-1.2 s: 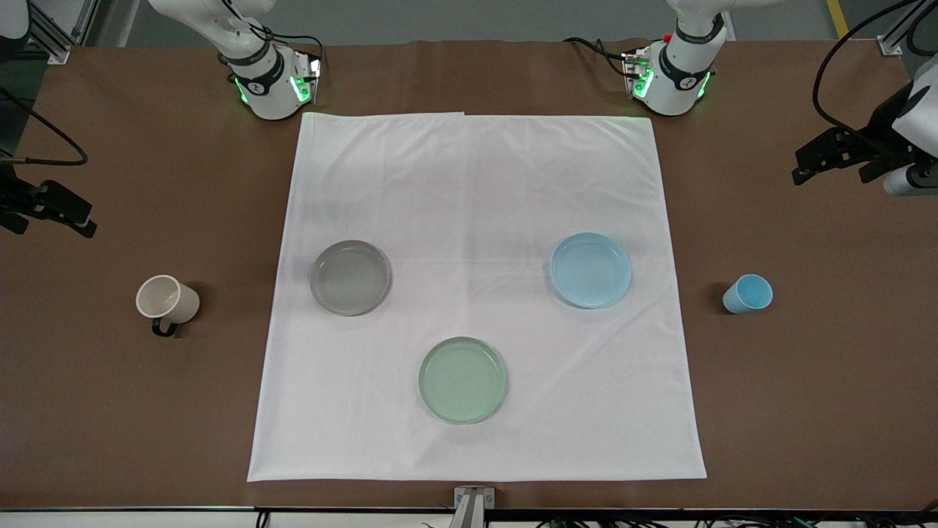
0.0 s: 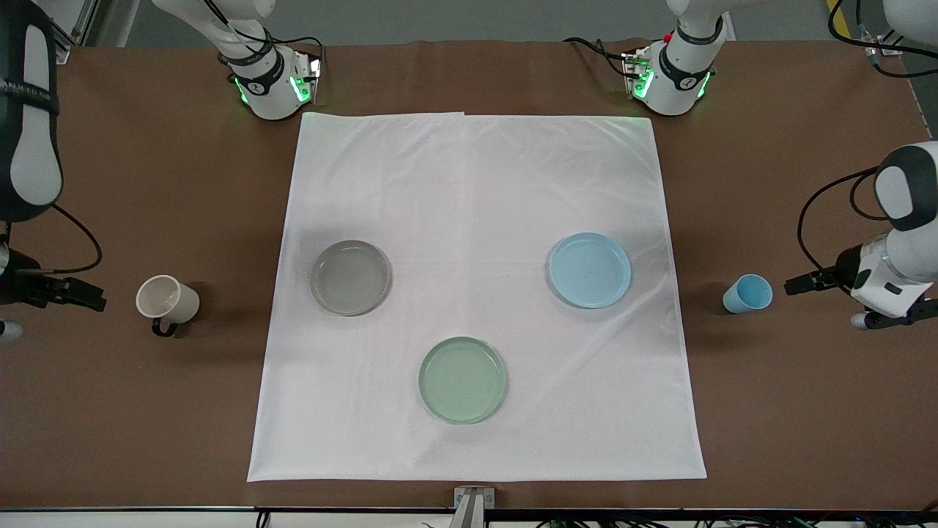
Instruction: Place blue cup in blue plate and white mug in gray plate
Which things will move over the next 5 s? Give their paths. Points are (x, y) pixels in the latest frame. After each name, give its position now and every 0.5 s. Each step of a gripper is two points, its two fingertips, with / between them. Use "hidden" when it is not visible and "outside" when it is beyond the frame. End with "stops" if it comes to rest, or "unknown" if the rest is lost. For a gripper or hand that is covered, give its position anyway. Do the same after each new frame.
blue cup: (747, 293) (747, 293) (747, 294) (733, 292) (672, 277) (619, 265) (597, 265) stops
white mug with black handle: (167, 302) (167, 302) (167, 302) (167, 302) (167, 302) (167, 302) (168, 301) (170, 296) (224, 284) (280, 272) (326, 264)
robot's left gripper: (789, 290)/(832, 281) (759, 287)/(789, 280) (749, 296)/(774, 291) (756, 296)/(758, 295) (709, 285)/(710, 285) (623, 261)/(624, 260) (608, 263)/(610, 262) (610, 276)/(636, 264) (710, 286)/(758, 269) (792, 241)/(851, 232) (824, 196)/(886, 189)
robot's right gripper: (47, 302)/(100, 305) (84, 338)/(131, 337) (119, 342)/(160, 340) (137, 334)/(170, 333) (145, 324)/(172, 324) (151, 324)/(169, 324) (156, 325)/(164, 325) (164, 320)/(172, 318) (214, 295)/(221, 288) (311, 271)/(316, 262) (355, 268)/(357, 260)

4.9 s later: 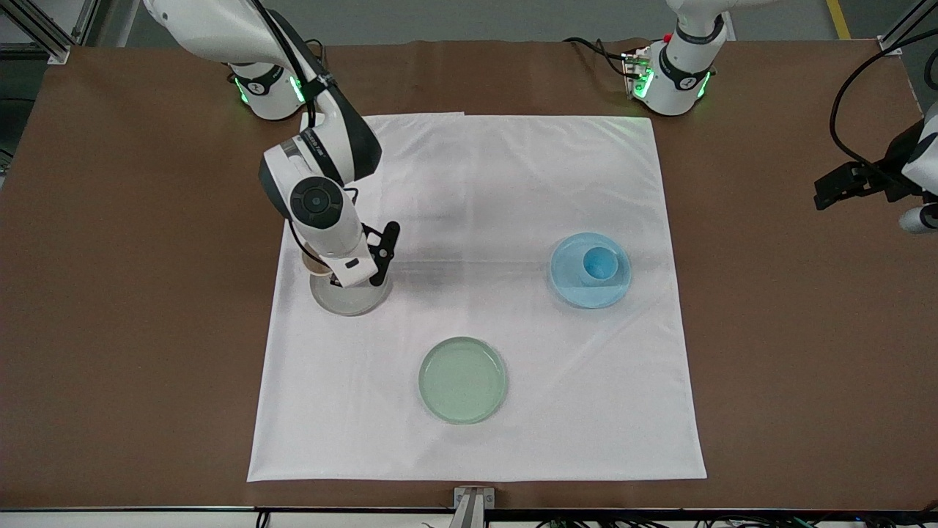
white mug with black handle: (325, 263) (329, 272) (339, 275) stops
robot's left gripper: (820, 202)/(884, 195) (814, 182)/(875, 177) (801, 197)/(860, 194) (801, 200)/(859, 197) (799, 202)/(859, 199) (795, 203)/(855, 201) (780, 205)/(841, 205) (773, 204)/(833, 205) (774, 204)/(834, 205) (783, 199)/(844, 199) (791, 176)/(854, 171)
robot's right gripper: (352, 268)/(355, 260) (354, 275)/(355, 267) (367, 276)/(367, 268) (370, 278)/(370, 270) (371, 289)/(371, 259) (329, 264)/(333, 219) (193, 271)/(217, 225) (127, 281)/(176, 248) (99, 272)/(155, 268) (85, 239)/(141, 241) (70, 218)/(127, 222)

